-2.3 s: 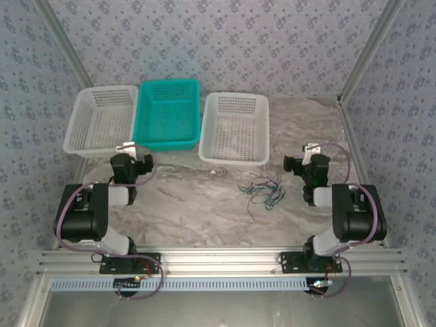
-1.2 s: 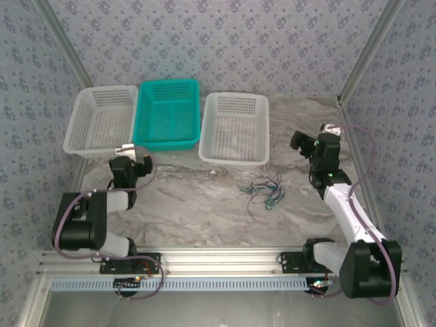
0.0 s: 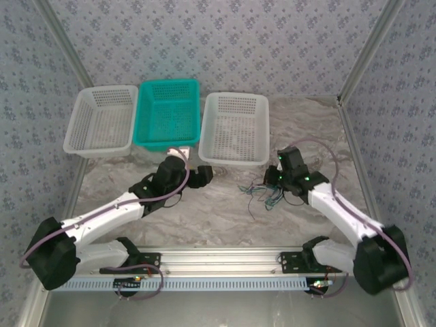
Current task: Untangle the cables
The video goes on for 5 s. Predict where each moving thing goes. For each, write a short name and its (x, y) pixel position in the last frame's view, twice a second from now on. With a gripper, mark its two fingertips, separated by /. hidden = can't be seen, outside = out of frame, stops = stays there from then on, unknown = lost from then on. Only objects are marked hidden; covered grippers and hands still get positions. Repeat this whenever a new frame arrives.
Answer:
thin black cable: (264, 187) (264, 173) (263, 159) (263, 155) (263, 157) (263, 157) (261, 147) (253, 124) (251, 114) (237, 101) (225, 91)
thin black cable: (262, 191) (261, 190) (261, 189) (261, 189) (261, 189) (261, 189) (263, 190) (253, 183) (238, 182) (242, 182) (247, 185)
green cable: (268, 194) (268, 194) (268, 194) (268, 194) (268, 194) (268, 194) (269, 195) (257, 181) (233, 186) (239, 187) (246, 192)
white cable: (268, 189) (268, 189) (268, 188) (268, 188) (268, 188) (268, 188) (268, 188) (258, 178) (233, 178) (237, 179) (243, 183)
thin black cable: (255, 198) (255, 198) (255, 197) (256, 197) (256, 197) (257, 197) (259, 199) (249, 189) (245, 184) (246, 185) (250, 189)
robot's left gripper: (192, 168)/(210, 168) (222, 161)/(238, 172) (253, 153)/(262, 161) (258, 150)/(258, 150) (260, 149)/(260, 149) (262, 147)/(262, 147) (259, 135)/(259, 135) (250, 91)/(250, 91) (255, 82)/(255, 82) (251, 82)/(251, 82) (184, 1)/(184, 1)
robot's right gripper: (267, 176)/(267, 176) (259, 146)/(259, 146) (250, 138)/(250, 138) (252, 145)/(269, 148) (259, 167)/(278, 169) (254, 162)/(264, 162) (295, 184)/(296, 185) (300, 191)/(303, 194) (251, 160)/(272, 156) (232, 163)/(240, 160) (246, 168)/(251, 167)

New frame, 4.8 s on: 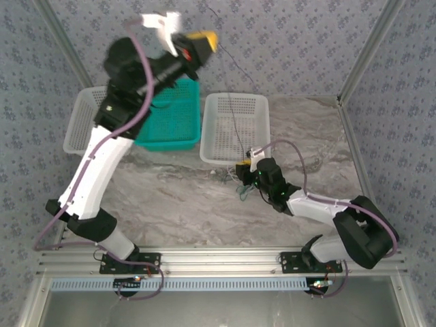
thin black cable: (229, 93) (219, 87) (219, 92) (220, 89) (219, 101) (231, 109) (255, 114) (261, 121) (253, 128) (245, 135) (242, 138)
thin black cable: (244, 182) (252, 191) (249, 186) (251, 188) stops
green cable: (243, 188) (251, 197) (247, 191) (248, 193) (250, 193) stops
white cable: (239, 179) (248, 189) (245, 185) (249, 186) stops
thin black cable: (247, 186) (254, 193) (250, 188) (252, 190) (255, 191) stops
robot's left gripper: (214, 36)/(214, 36) outside (191, 6)/(191, 6) outside outside (213, 26)/(213, 26) (208, 29)/(215, 30) (246, 69)/(259, 76) (236, 85)/(251, 96) (212, 103)/(229, 118) (216, 132)/(231, 144)
robot's right gripper: (238, 164)/(243, 163) (256, 180)/(263, 180) (245, 165)/(252, 164) (249, 186)/(256, 185) (252, 181)/(272, 181) (236, 140)/(256, 131) (252, 121)/(252, 121) (297, 91)/(298, 91) (281, 66)/(281, 67) (244, 100)/(245, 100) (239, 120)/(256, 118)

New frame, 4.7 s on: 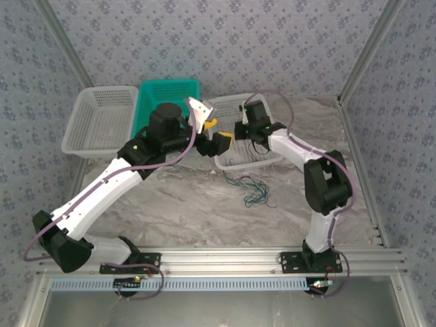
thin black cable: (253, 189) (253, 189) (253, 189) (255, 188) (249, 186) (240, 164) (239, 158) (241, 159) stops
green cable: (253, 191) (253, 191) (253, 191) (254, 192) (252, 193) (244, 168) (243, 161) (245, 162) stops
white cable: (251, 187) (251, 187) (251, 187) (252, 186) (246, 183) (235, 162) (233, 156) (236, 157) stops
thin black cable: (255, 191) (255, 191) (255, 191) (256, 191) (249, 189) (238, 168) (237, 162) (239, 163) stops
robot's left gripper: (216, 122)/(232, 136) (213, 144)/(229, 154) (216, 142)/(231, 153) (217, 140)/(232, 150) (216, 140)/(232, 150) (215, 123)/(233, 130) (220, 146)/(229, 148) (223, 146)/(226, 147) (223, 144)/(231, 146) (231, 150)/(235, 151) (231, 151)/(234, 152)
robot's right gripper: (238, 128)/(240, 128) (262, 115)/(281, 117) (264, 183)/(281, 186) (258, 193)/(273, 195) (266, 192)/(266, 192) (260, 164)/(260, 164) (258, 154)/(259, 154) (260, 154)/(261, 154) (264, 159)/(265, 159) stops

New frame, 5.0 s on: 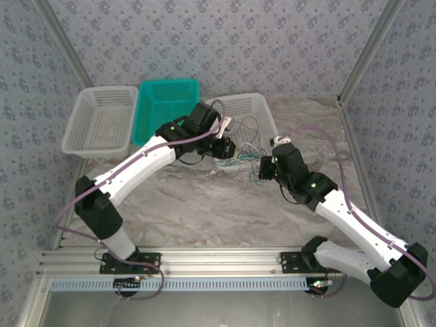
thin black cable: (244, 161) (244, 161) (244, 161) (245, 171) (274, 190) (273, 190) (272, 190) (273, 190) (270, 178) (264, 166) (255, 166)
green cable: (247, 164) (247, 164) (247, 164) (261, 196) (270, 211) (271, 211) (272, 211) (272, 211) (275, 194) (274, 179) (262, 182)
white cable: (238, 159) (238, 159) (239, 158) (266, 183) (282, 201) (282, 202) (282, 202) (282, 202) (281, 188) (275, 175) (264, 178)
thin black cable: (241, 165) (241, 165) (241, 165) (253, 189) (260, 197) (260, 197) (260, 197) (260, 197) (260, 187) (256, 177) (245, 178)
robot's left gripper: (231, 151)/(234, 152) (230, 152)/(233, 153) (231, 153)/(231, 153) (205, 129)/(205, 129) (175, 114)/(175, 114) (196, 132)/(197, 132) (201, 136)/(207, 138) (200, 136)/(209, 139) (195, 134)/(213, 141) (224, 140)/(238, 151) (242, 143)/(253, 153)
robot's right gripper: (264, 159)/(264, 159) (264, 159)/(264, 159) (265, 159)/(265, 159) (277, 194)/(277, 194) (285, 211)/(289, 212) (280, 180)/(291, 184) (293, 170)/(303, 178) (290, 178)/(296, 182) (300, 170)/(300, 170) (276, 131)/(277, 131) (261, 134)/(261, 134)

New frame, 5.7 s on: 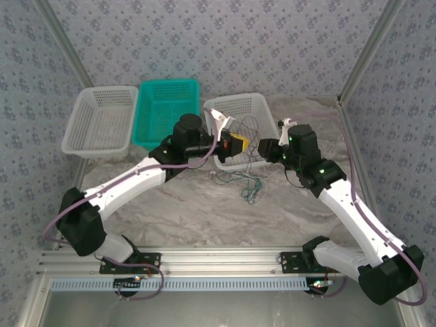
thin black cable: (243, 166) (239, 163) (235, 160) (227, 152) (215, 140) (214, 147) (217, 144) (223, 152) (223, 160) (223, 167) (224, 165)
green cable: (245, 185) (243, 187) (241, 188) (246, 193) (256, 199) (254, 197) (251, 194) (243, 189) (235, 184) (229, 179) (232, 173)
white cable: (248, 182) (246, 183) (243, 185) (248, 188) (257, 193) (254, 192) (250, 191) (243, 187) (237, 184) (232, 180) (229, 176)
thin black cable: (230, 178) (228, 179) (226, 180) (231, 184) (240, 191) (237, 191) (235, 191) (228, 191) (217, 192) (209, 192) (216, 183)
robot's left gripper: (247, 142)/(247, 142) (242, 133)/(242, 133) (243, 130)/(243, 130) (211, 93)/(211, 93) (145, 66)/(145, 66) (163, 78)/(163, 78) (163, 77)/(163, 77) (176, 97)/(182, 97) (176, 128)/(188, 131) (220, 154)/(230, 162) (229, 151)/(229, 151)
robot's right gripper: (261, 143)/(267, 144) (255, 171)/(270, 162) (234, 164)/(253, 152) (242, 171)/(246, 169) (262, 184)/(271, 184) (241, 184)/(261, 170) (226, 160)/(231, 155) (222, 136)/(222, 135) (216, 136)/(217, 135) (215, 131)/(215, 131) (217, 128)/(219, 127)

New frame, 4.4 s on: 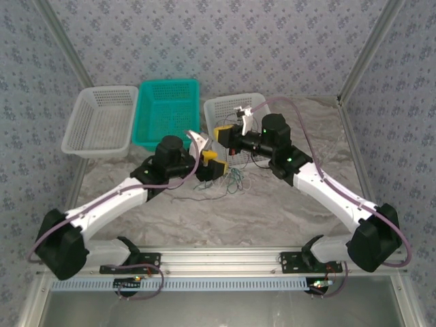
thin black cable: (223, 167) (223, 168) (225, 156) (228, 154) (228, 159) (228, 157) (195, 151) (181, 149) (200, 131) (219, 111) (223, 99)
green cable: (228, 180) (232, 176) (230, 162) (229, 163) (223, 172) (223, 168) (217, 189) (229, 188) (240, 184) (249, 182) (254, 182)
white cable: (233, 181) (230, 177) (225, 172) (225, 170) (232, 176) (236, 175) (231, 193) (238, 197) (249, 197) (260, 197) (265, 197)
thin black cable: (208, 193) (215, 185) (219, 173) (220, 174) (217, 182) (221, 178) (217, 210) (224, 216) (232, 215) (238, 214) (241, 212)
robot's left gripper: (217, 156)/(227, 164) (228, 152)/(228, 152) (230, 140)/(230, 140) (236, 138)/(236, 138) (238, 142)/(238, 142) (237, 142)/(237, 142) (169, 101)/(169, 101) (128, 98)/(128, 98) (155, 54)/(155, 54) (220, 56)/(220, 56) (239, 74)/(239, 74)
robot's right gripper: (214, 131)/(215, 131) (217, 128)/(217, 128) (227, 164)/(241, 150) (223, 164)/(238, 149) (227, 164)/(245, 142) (227, 157)/(227, 156) (223, 191)/(223, 190) (244, 190)/(245, 189) (257, 191)/(258, 190) (263, 191)/(264, 191) (267, 190)/(268, 190)

